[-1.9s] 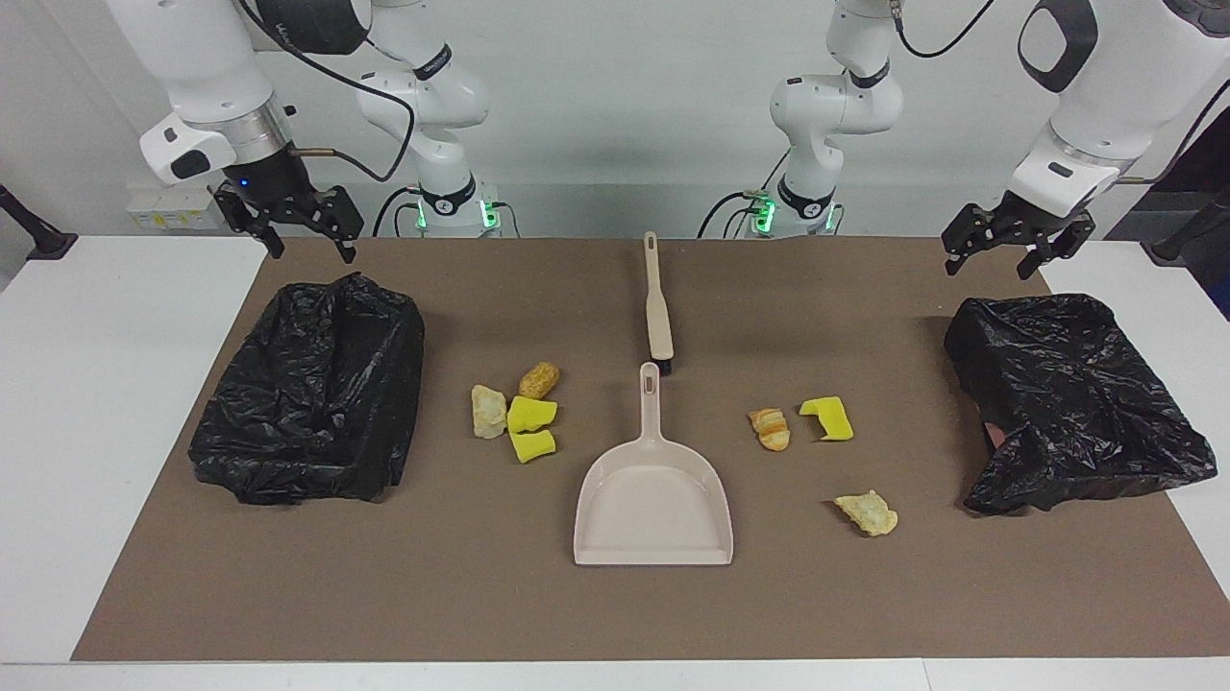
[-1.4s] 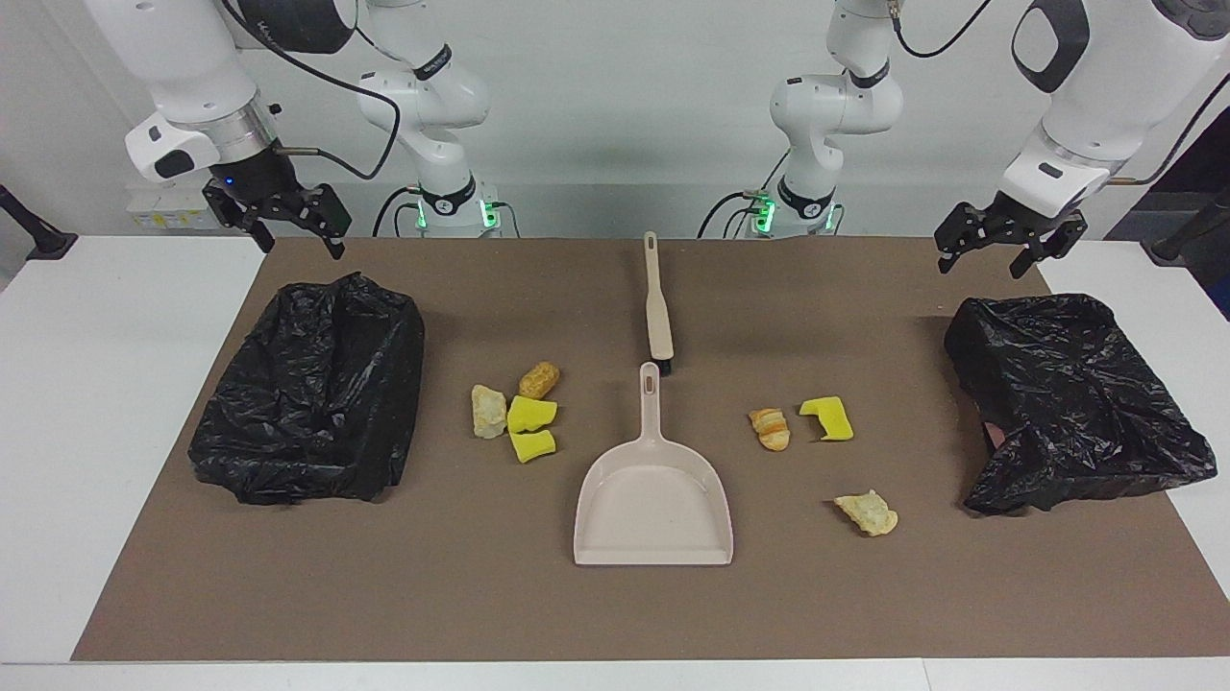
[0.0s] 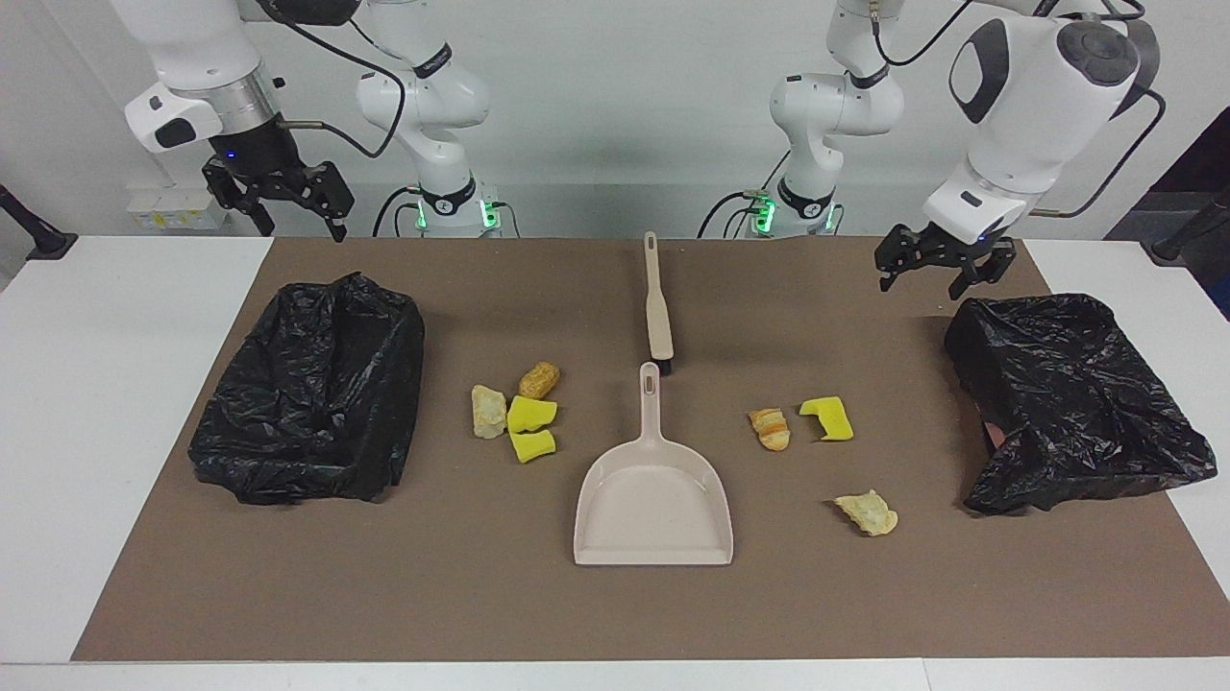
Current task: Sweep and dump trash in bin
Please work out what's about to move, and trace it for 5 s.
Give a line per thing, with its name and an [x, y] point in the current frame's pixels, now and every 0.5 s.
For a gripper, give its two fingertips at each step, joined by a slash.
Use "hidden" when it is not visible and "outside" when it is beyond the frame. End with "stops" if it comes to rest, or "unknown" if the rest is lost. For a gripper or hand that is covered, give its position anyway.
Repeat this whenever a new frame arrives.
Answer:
beige hand brush: [657, 309] [657, 309] [657, 309] [657, 309] [657, 309] [657, 309] [657, 309] [657, 309] [669, 307] [735, 334] [804, 375]
robot's left gripper: [887, 287]/[951, 294] [795, 299]/[855, 304] [716, 299]/[771, 302] [658, 292]/[707, 293] [634, 283]/[680, 284] [631, 279]/[677, 279] [635, 278]/[670, 278] [641, 277]/[655, 276] [648, 267]/[661, 266] [698, 285]/[711, 281] [766, 330]/[780, 326]
robot's right gripper: [271, 233]/[338, 238] [273, 233]/[340, 237] [273, 233]/[341, 238] [274, 233]/[341, 238] [274, 233]/[341, 238] [274, 233]/[342, 237] [274, 233]/[342, 237] [274, 233]/[342, 237] [274, 233]/[342, 237] [274, 233]/[342, 237] [298, 238]/[366, 241]

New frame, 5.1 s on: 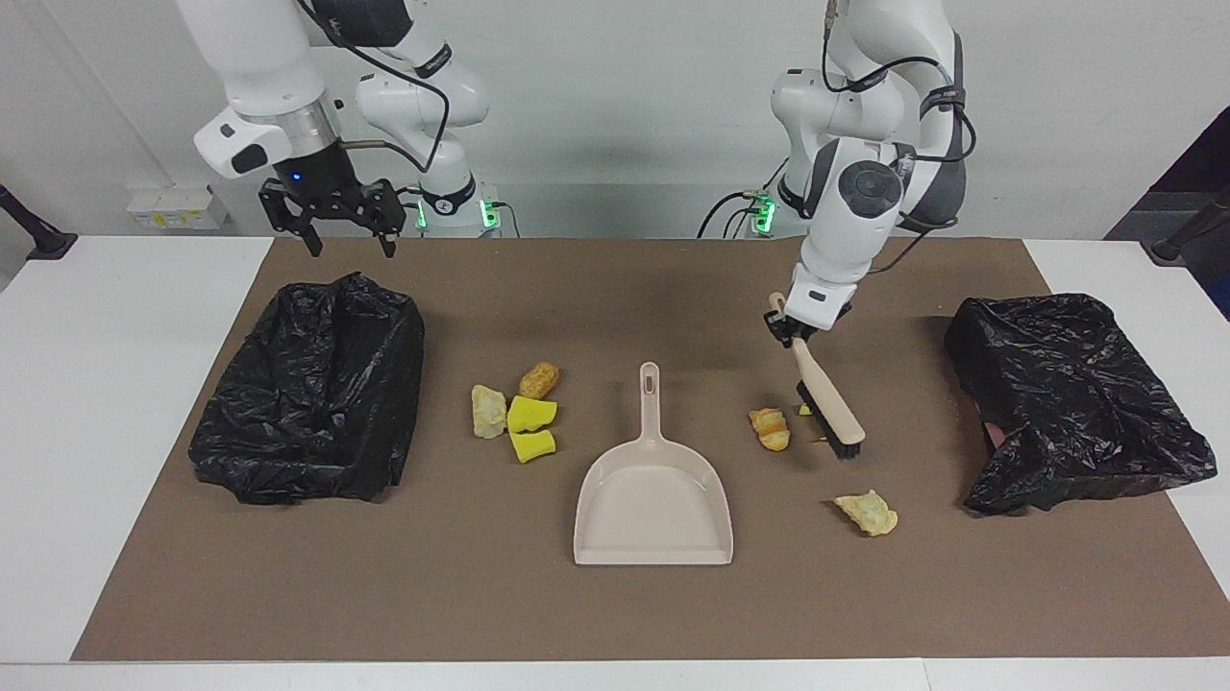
beige hand brush: [823, 388] [881, 431] [915, 484] [910, 504] [899, 504] [903, 510] [895, 513] [869, 485] [831, 442] [846, 422] [884, 400]
beige dustpan: [652, 491] [652, 491] [652, 491] [652, 491] [645, 491] [657, 463] [653, 402] [653, 384] stops
L-shaped yellow sponge piece: [828, 417] [828, 417] [828, 417] [828, 417] [828, 417] [828, 417] [828, 417] [826, 413] [818, 396] [813, 388] [807, 387]
pale crumpled scrap: [867, 511] [867, 511] [867, 511] [867, 511] [861, 507] [858, 507] [856, 501] [841, 468] [802, 427] [788, 415] [784, 415]
robot's left gripper: [787, 346]/[801, 342] [847, 384]/[862, 382] [884, 429]/[900, 427] [886, 449]/[903, 451] [906, 448]/[922, 454] [917, 455]/[934, 463] [919, 472]/[935, 481] [899, 434]/[913, 443] [851, 392]/[864, 401] [860, 369]/[875, 374] [882, 348]/[898, 348]
robot's right gripper: [323, 254]/[391, 256] [501, 347]/[562, 350] [606, 383]/[661, 390] [620, 401]/[672, 404] [636, 409]/[656, 410] [622, 402]/[641, 399] [577, 338]/[590, 326] [576, 346]/[585, 332] [573, 347]/[582, 333] [575, 352]/[584, 338] [577, 356]/[584, 343]

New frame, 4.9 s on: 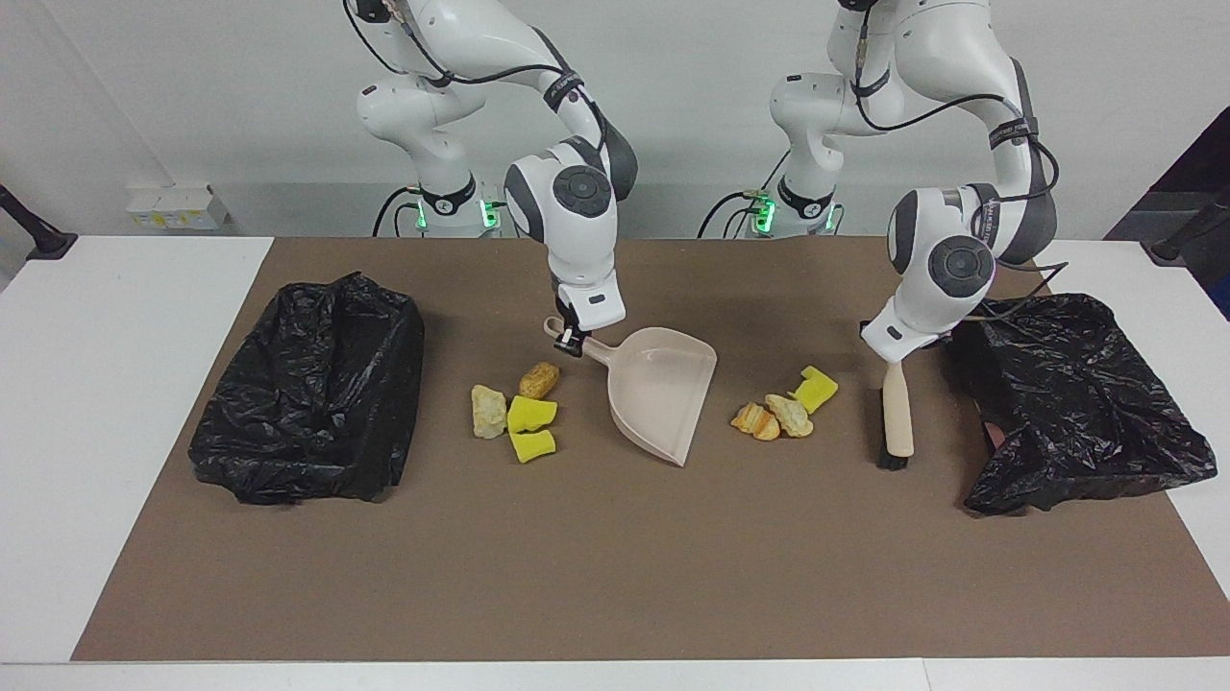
beige hand brush: [896, 403] [824, 383] [743, 356] [682, 332] [714, 330] [732, 321] [705, 308] stops
beige dustpan: [652, 386] [654, 387] [655, 388] [655, 388] [655, 388] [633, 386] [561, 380] [414, 367] [290, 343] [281, 329] [279, 294]
striped orange bread piece: [755, 420] [735, 429] [702, 426] [673, 415] [673, 415] [649, 417] [571, 414] [418, 404] [301, 382] [323, 384] [338, 391]
L-shaped yellow sponge piece: [813, 388] [776, 382] [720, 367] [669, 352] [668, 354] [653, 355] [588, 351] [453, 342] [333, 318] [337, 313] [355, 320]
pale crumpled scrap: [788, 415] [763, 416] [707, 399] [646, 372] [646, 376] [625, 377] [554, 367] [410, 352] [289, 332] [306, 334] [329, 344]
robot's left gripper: [885, 350]/[901, 350] [829, 340]/[844, 340] [738, 315]/[751, 317] [678, 287]/[691, 291] [707, 287]/[721, 289] [717, 273]/[730, 272] [677, 269]/[690, 266] [678, 275]/[702, 271] [703, 310]/[749, 305] [769, 370]/[819, 365] [877, 358]/[933, 362]
robot's right gripper: [576, 355]/[584, 341] [579, 358]/[586, 344] [579, 358]/[586, 344] [579, 358]/[587, 344] [580, 358]/[587, 344] [562, 353]/[571, 339] [491, 328]/[505, 315] [337, 300]/[356, 288] [189, 281]/[207, 268] [180, 289]/[191, 272] [167, 270]/[174, 252]

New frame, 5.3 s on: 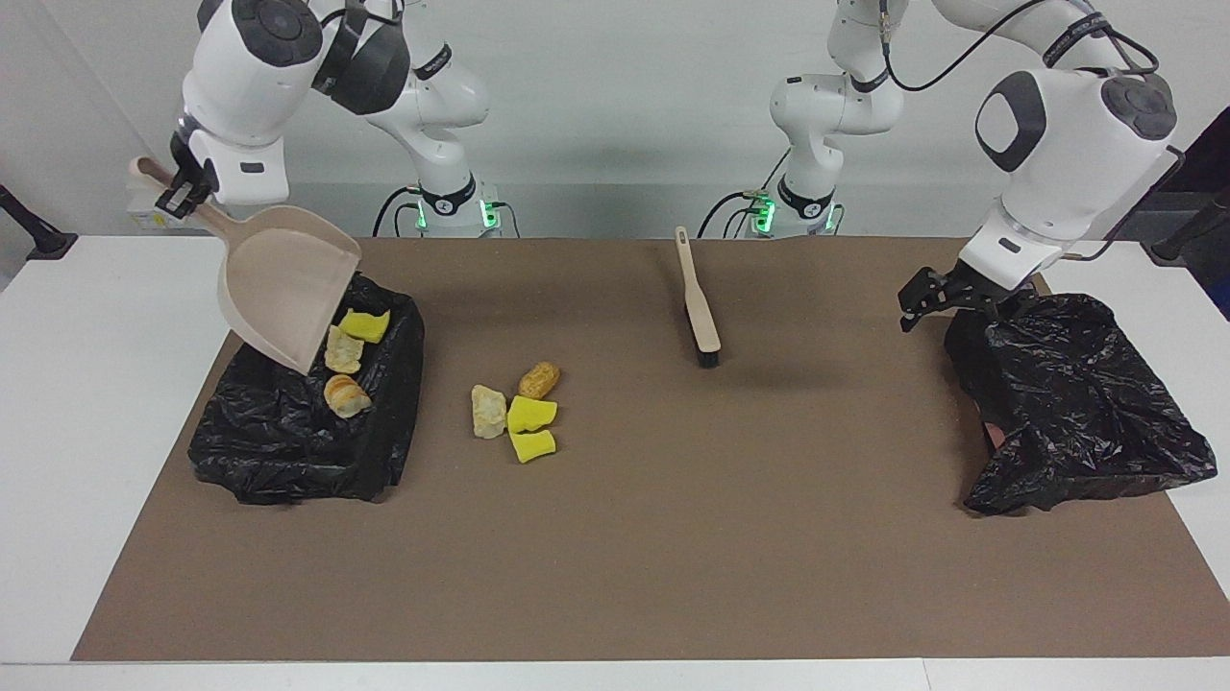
beige dustpan: [279, 274] [345, 303] [411, 332] [478, 361] [499, 392] [544, 446] [660, 463] [714, 498] [726, 505] stops
robot's left gripper: [908, 329]/[969, 335] [921, 277]/[988, 283] [937, 269]/[1003, 273] [939, 269]/[1005, 273] [939, 269]/[1005, 273] [939, 269]/[1005, 273] [939, 269]/[1005, 273] [939, 269]/[1005, 273] [939, 269]/[1005, 273] [937, 269]/[1004, 273] [847, 305]/[914, 315]
robot's right gripper: [176, 218]/[189, 201] [394, 260]/[414, 251] [404, 264]/[425, 256] [412, 267]/[433, 260] [459, 315]/[481, 310] [492, 353]/[513, 347] [631, 375]/[651, 372] [684, 414]/[703, 411] [679, 418]/[726, 409] [651, 329]/[706, 319] [656, 260]/[700, 247]

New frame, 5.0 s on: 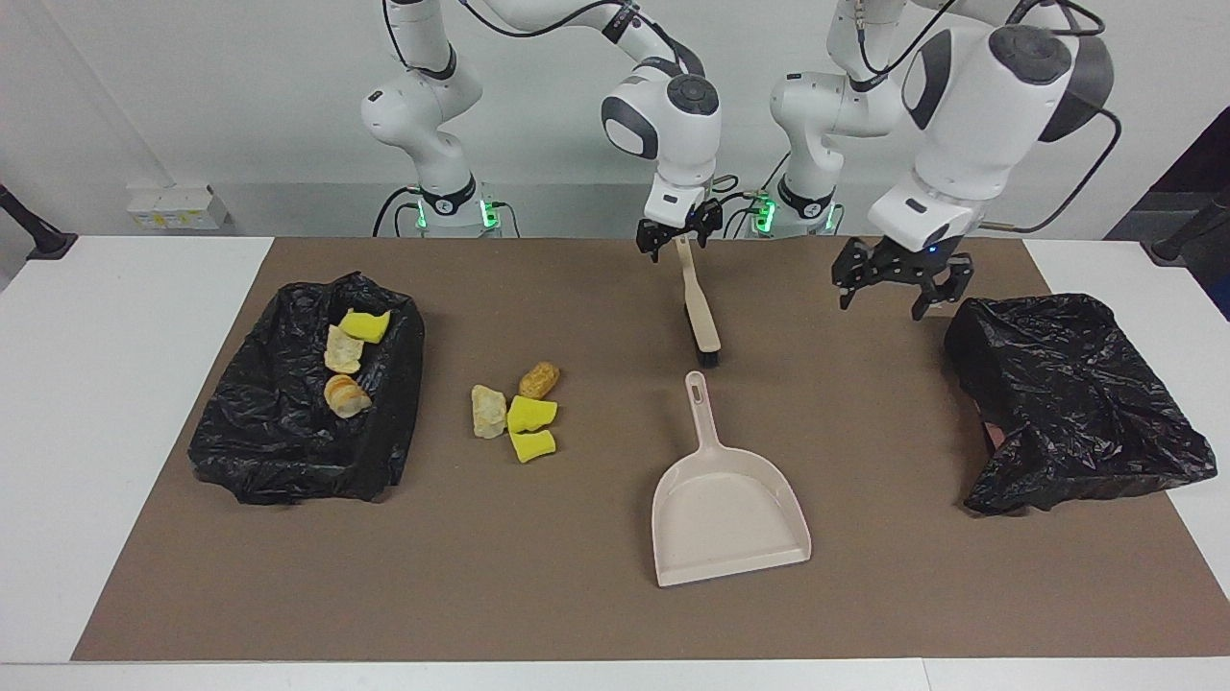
beige hand brush: [698, 305] [698, 305] [698, 305] [694, 305] [688, 305] [656, 312] [538, 370] [460, 402] [508, 404] [566, 398] [599, 389]
beige dustpan: [726, 505] [726, 505] [726, 505] [726, 507] [726, 507] [766, 496] [783, 474] [753, 430] [700, 398] [665, 380] [657, 379]
pale beige chunk: [488, 411] [488, 411] [488, 411] [488, 411] [488, 411] [488, 411] [488, 411] [488, 411] [535, 411] [589, 407] [626, 406]
golden brown oval bun: [538, 380] [538, 380] [538, 380] [538, 380] [538, 380] [538, 380] [538, 380] [538, 380] [551, 375] [587, 368] [622, 364]
yellow sponge piece: [530, 413] [530, 413] [530, 413] [530, 413] [530, 413] [530, 413] [530, 413] [530, 413] [574, 409] [627, 404] [663, 401]
yellow sponge piece: [532, 445] [532, 445] [532, 445] [532, 445] [532, 445] [532, 445] [532, 445] [532, 445] [561, 451] [600, 455] [624, 458]
robot's left gripper: [849, 304]/[916, 314] [726, 384]/[785, 387] [687, 419]/[743, 419] [683, 433]/[712, 432] [706, 431]/[725, 431] [781, 414]/[802, 421] [835, 404]/[852, 418] [817, 381]/[828, 397] [758, 358]/[764, 374] [725, 345]/[730, 359] [720, 350]/[725, 365]
robot's right gripper: [656, 261]/[699, 247] [658, 266]/[700, 253] [663, 273]/[703, 260] [675, 275]/[687, 271] [669, 278]/[681, 275] [639, 270]/[652, 268] [534, 322]/[549, 323] [451, 352]/[466, 353] [478, 356]/[492, 355] [552, 360]/[566, 358] [594, 349]/[607, 346]

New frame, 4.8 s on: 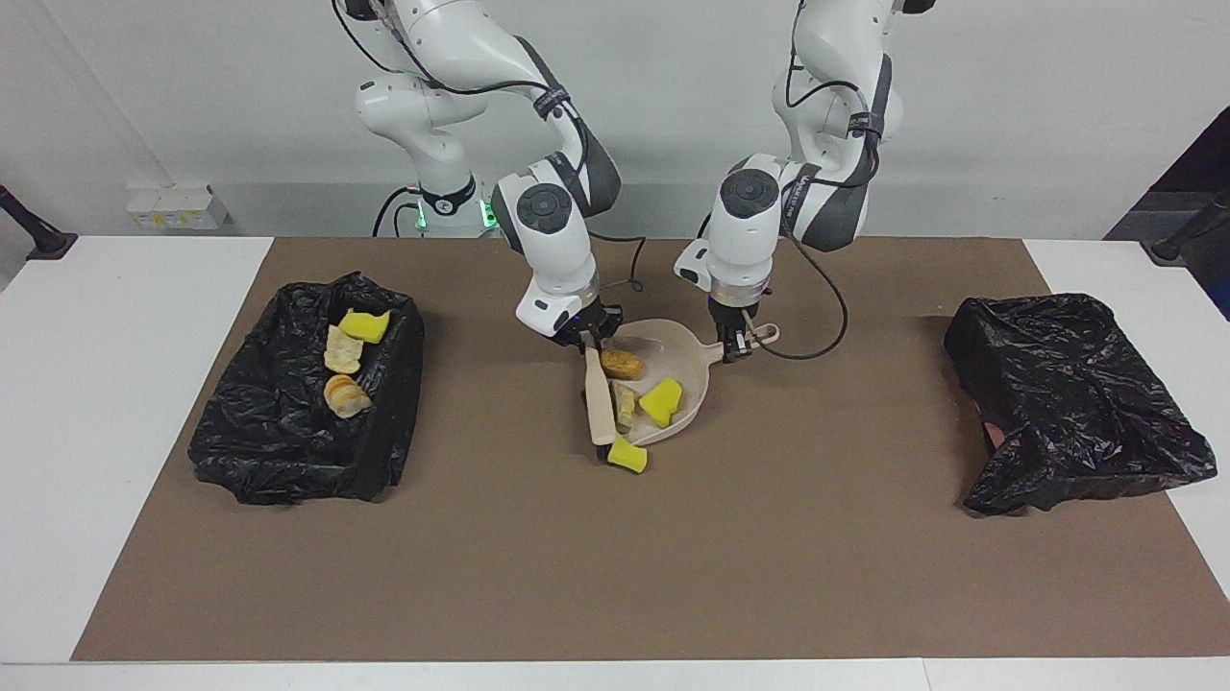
beige hand brush: [598, 392] [600, 386] [568, 405] [582, 428] [630, 394] [615, 358] [615, 318] [636, 315] [654, 320] stops
beige dustpan: [659, 378] [653, 380] [675, 392] [687, 395] [674, 395] [685, 399] [720, 410] [807, 406] [910, 388] [1034, 363] [1101, 361]
pale beige chunk: [621, 403] [632, 411] [654, 421] [675, 425] [681, 413] [688, 420] [726, 431] [814, 428] [916, 409] [1040, 384] [1105, 380]
golden brown oval bun: [621, 363] [625, 367] [644, 377] [655, 383] [655, 375] [662, 379] [695, 387] [778, 379] [879, 361] [1001, 339] [1067, 336]
yellow sponge piece: [659, 401] [669, 401] [692, 409] [711, 410] [708, 403] [715, 408] [752, 421] [841, 419] [943, 401] [1071, 377] [1144, 370]
yellow sponge piece: [627, 455] [621, 462] [613, 454] [617, 446] [662, 415] [665, 424] [697, 433] [784, 429] [885, 404] [1007, 380] [1069, 374]
robot's left gripper: [723, 348]/[728, 362] [720, 353]/[725, 367] [742, 358]/[750, 373] [748, 353]/[757, 366] [735, 356]/[743, 369] [737, 362]/[745, 376] [783, 377]/[792, 392] [877, 368]/[888, 385] [984, 359]/[996, 376] [1127, 323]/[1140, 339] [1219, 319]/outside
robot's right gripper: [584, 352]/[597, 349] [581, 338]/[595, 334] [513, 371]/[527, 364] [546, 386]/[558, 379] [603, 348]/[616, 343] [586, 303]/[601, 300] [604, 269]/[618, 269] [625, 271]/[638, 270] [647, 281]/[659, 280] [645, 285]/[675, 283] [586, 336]/[639, 337]

